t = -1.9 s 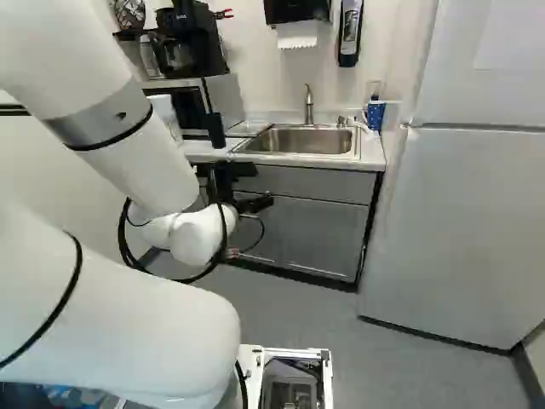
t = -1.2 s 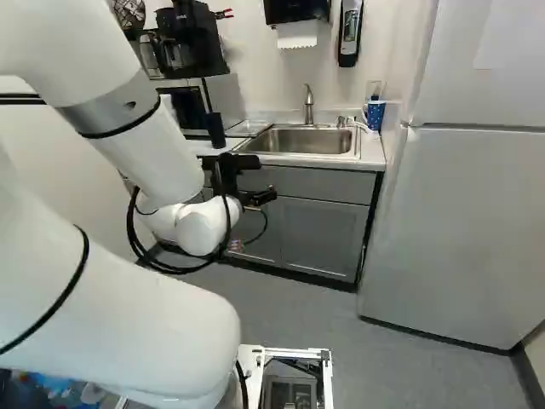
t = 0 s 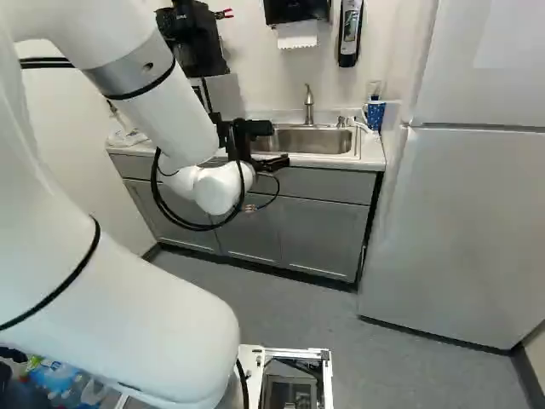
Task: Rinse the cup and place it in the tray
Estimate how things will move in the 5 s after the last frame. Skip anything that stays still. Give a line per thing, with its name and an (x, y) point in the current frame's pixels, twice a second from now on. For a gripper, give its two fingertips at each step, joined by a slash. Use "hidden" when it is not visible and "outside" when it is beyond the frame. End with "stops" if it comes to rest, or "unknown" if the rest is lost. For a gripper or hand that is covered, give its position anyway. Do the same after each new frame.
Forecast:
black gripper with orange tips: (286, 160)/(240, 159) (290, 150)/(244, 148) (293, 139)/(248, 138) (294, 131)/(248, 131) (294, 124)/(248, 123) (293, 117)/(247, 117) (293, 110)/(247, 110) (292, 104)/(246, 104) (292, 97)/(246, 97) (292, 91)/(246, 91) (292, 86)/(246, 86)

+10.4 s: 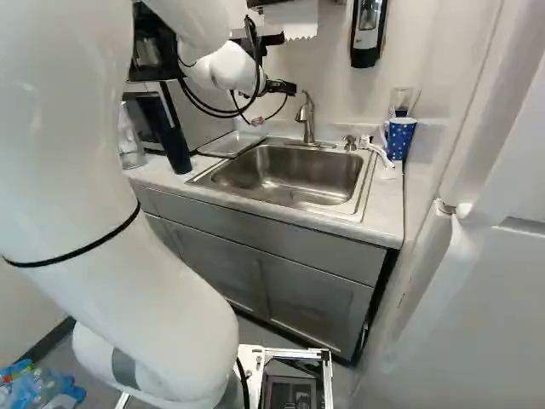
black gripper with orange tips: (295, 91)/(255, 90) (299, 93)/(259, 94) (302, 95)/(262, 97) (305, 96)/(264, 99) (305, 95)/(264, 97) (306, 92)/(265, 94) (307, 87)/(266, 90) (305, 84)/(265, 87) (298, 84)/(258, 87) (293, 86)/(253, 89) (289, 92)/(248, 94)

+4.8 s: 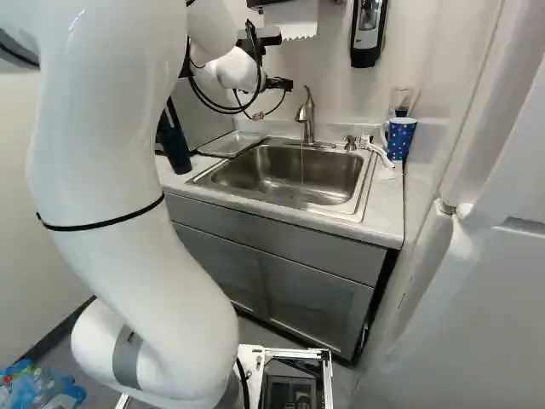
black gripper with orange tips: (290, 88)/(250, 90) (287, 99)/(245, 100) (283, 113)/(244, 113) (283, 130)/(242, 128) (284, 144)/(242, 141) (288, 157)/(246, 151) (293, 159)/(251, 153) (293, 159)/(251, 153) (289, 156)/(248, 151) (280, 148)/(240, 143) (276, 127)/(237, 126)

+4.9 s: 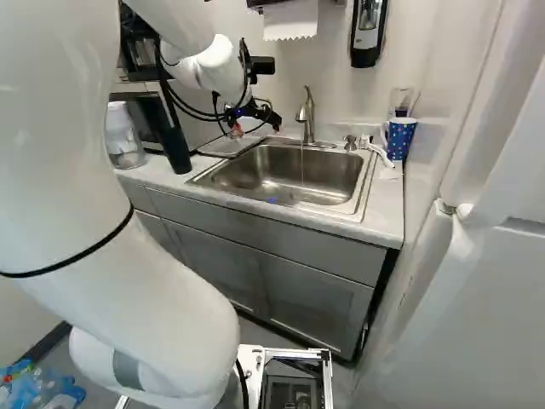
black gripper with orange tips: (276, 131)/(237, 130) (278, 112)/(239, 110) (286, 101)/(247, 101) (298, 96)/(257, 99) (307, 93)/(267, 98) (310, 91)/(270, 97) (309, 89)/(270, 96) (308, 86)/(269, 94) (308, 85)/(269, 94) (301, 86)/(261, 94) (293, 96)/(254, 104)

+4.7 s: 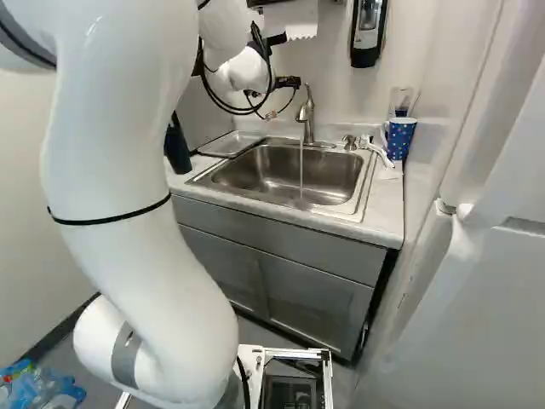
black gripper with orange tips: (297, 86)/(257, 95) (291, 103)/(252, 110) (284, 120)/(246, 126) (278, 136)/(240, 141) (279, 149)/(240, 149) (280, 161)/(240, 157) (289, 166)/(248, 160) (301, 169)/(259, 161) (301, 169)/(260, 162) (297, 169)/(255, 162) (287, 168)/(246, 164)

